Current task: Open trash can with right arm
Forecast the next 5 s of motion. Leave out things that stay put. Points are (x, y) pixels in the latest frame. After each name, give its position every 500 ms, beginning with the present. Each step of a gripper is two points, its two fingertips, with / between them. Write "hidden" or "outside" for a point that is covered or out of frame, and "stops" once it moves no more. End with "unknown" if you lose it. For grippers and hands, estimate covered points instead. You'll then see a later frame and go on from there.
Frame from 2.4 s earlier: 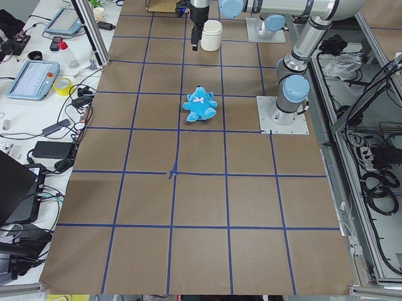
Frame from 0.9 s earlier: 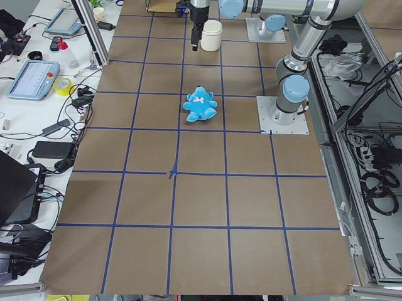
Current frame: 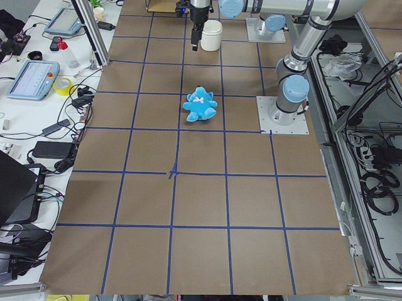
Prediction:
right black gripper: (212, 13)/(212, 11) (213, 16)/(213, 14) (213, 19)/(213, 18) (214, 22)/(214, 21) (213, 22)/(213, 21) (212, 16)/(212, 15) outside outside outside outside outside

